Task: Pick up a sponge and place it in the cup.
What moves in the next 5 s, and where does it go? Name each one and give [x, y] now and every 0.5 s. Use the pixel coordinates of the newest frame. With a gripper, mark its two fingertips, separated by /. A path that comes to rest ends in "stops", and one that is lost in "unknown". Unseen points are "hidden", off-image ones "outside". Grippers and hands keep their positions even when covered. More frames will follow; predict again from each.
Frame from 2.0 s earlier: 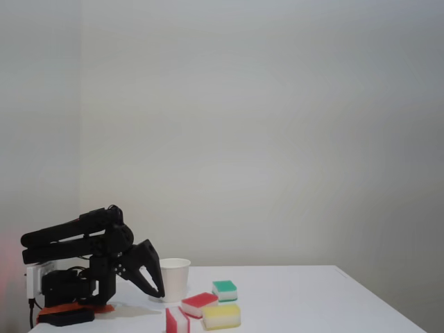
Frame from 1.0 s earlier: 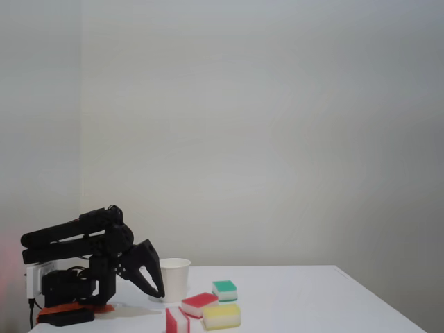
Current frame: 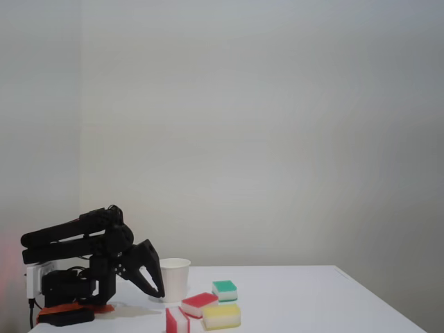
red and white sponge: [178, 322] [178, 322] [178, 322] [178, 322] [178, 322] [178, 322] [178, 322] [178, 322] [178, 322] [181, 323] [185, 309]
black robot gripper: [159, 297]/[163, 296] [159, 298]/[163, 297] [154, 287]/[158, 287] [148, 275]/[153, 276] [170, 266]/[174, 267] [180, 277]/[185, 277] [172, 292]/[190, 290] [163, 308]/[196, 302] [159, 324]/[196, 318] [167, 330]/[192, 328] [178, 308]/[193, 312]

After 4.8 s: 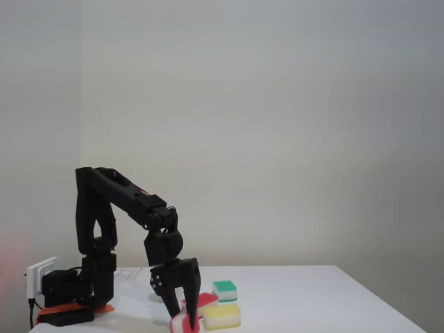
red and white sponge: [185, 325] [187, 285] [196, 237] [187, 229] [174, 243] [173, 253] [172, 263] stops
black robot gripper: [178, 327]/[192, 330] [179, 280]/[194, 285] [186, 234]/[203, 235] [178, 229]/[189, 225] [167, 243]/[178, 239] [162, 245]/[179, 239] [158, 247]/[180, 240] [163, 256]/[178, 251] [170, 266]/[176, 265] [165, 290]/[169, 289] [160, 299]/[164, 298]

